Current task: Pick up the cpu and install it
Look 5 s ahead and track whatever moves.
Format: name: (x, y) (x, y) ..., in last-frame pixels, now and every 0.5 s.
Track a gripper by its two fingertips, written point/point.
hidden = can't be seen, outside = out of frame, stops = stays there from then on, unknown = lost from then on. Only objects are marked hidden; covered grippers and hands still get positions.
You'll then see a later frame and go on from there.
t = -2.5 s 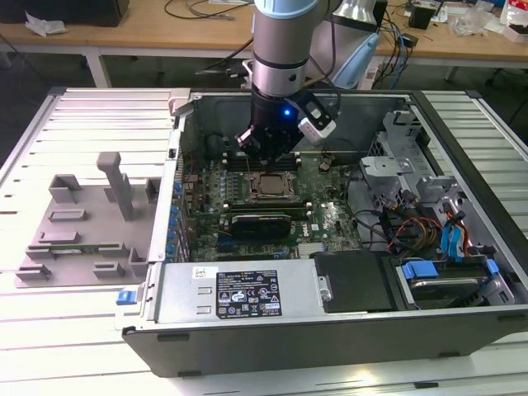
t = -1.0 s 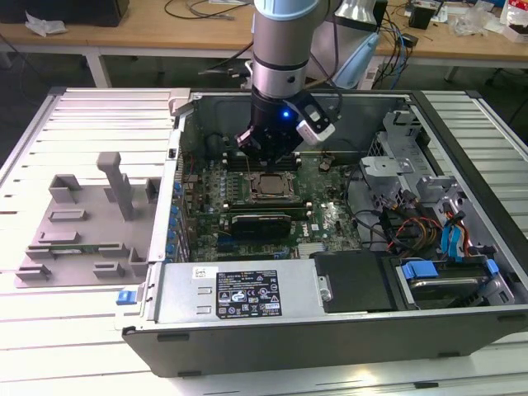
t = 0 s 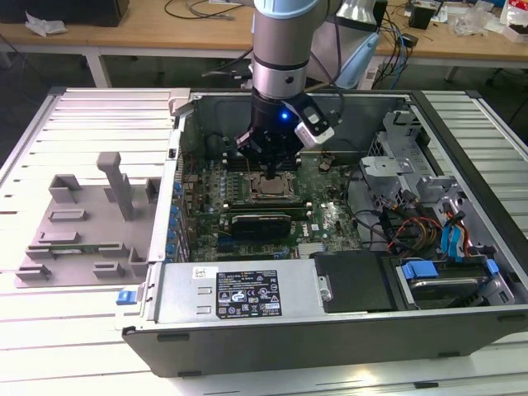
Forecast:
gripper: (270, 178)/(270, 178) (272, 178)/(272, 178) (271, 178)/(271, 178) (271, 181)/(271, 181) (270, 182)/(270, 182) (263, 183)/(263, 183) (258, 186)/(257, 186) stops

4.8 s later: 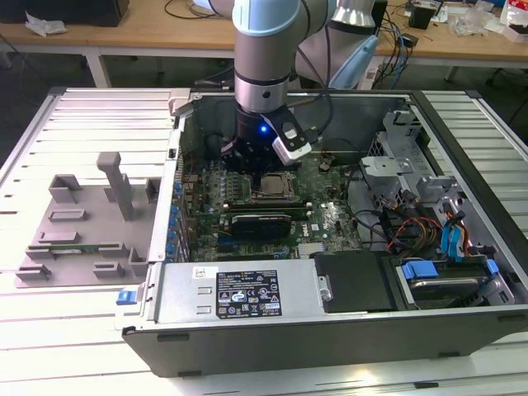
gripper: (257, 187)/(257, 187) (260, 186)/(260, 186) (273, 186)/(272, 186) (274, 179)/(274, 179) (274, 178)/(274, 178) (274, 178)/(274, 178) (274, 178)/(274, 178) (275, 171)/(275, 171) (273, 171)/(273, 171) (267, 171)/(267, 171) (260, 172)/(260, 172)

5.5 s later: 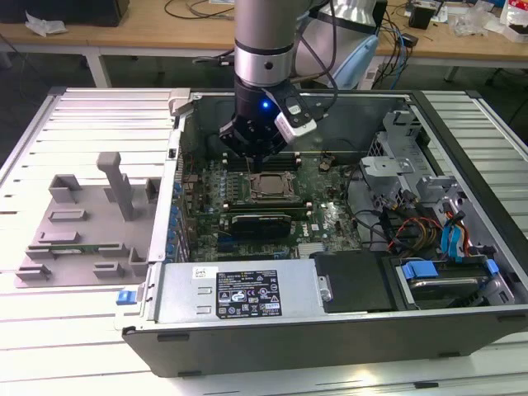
metal CPU socket lever: (248, 165) (248, 165) (248, 165) (248, 165) (248, 165) (248, 165) (251, 163) (259, 165) (266, 166) stops
gripper: (258, 172)/(257, 172) (253, 172)/(253, 172) (246, 172)/(245, 172) (242, 169)/(242, 169) (240, 162)/(239, 162) (239, 156)/(238, 156) (249, 155)/(248, 155) (257, 155)/(257, 155) (258, 155)/(258, 155) (261, 157)/(260, 157) (262, 161)/(262, 161)

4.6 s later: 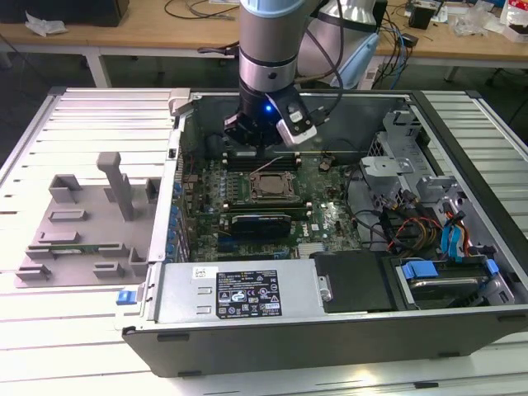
gripper: (261, 157)/(260, 157) (262, 162)/(262, 162) (264, 164)/(263, 164) stops

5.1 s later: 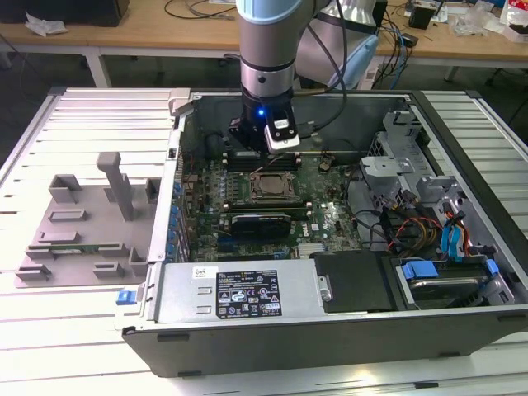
gripper: (266, 165)/(265, 165) (268, 165)/(268, 164) (271, 166)/(270, 166) (272, 169)/(272, 169) (273, 168)/(273, 167) (275, 170)/(275, 169) (275, 172)/(275, 171) (275, 172)/(275, 172) (276, 169)/(275, 169) (277, 166)/(276, 166) (279, 178)/(278, 178)

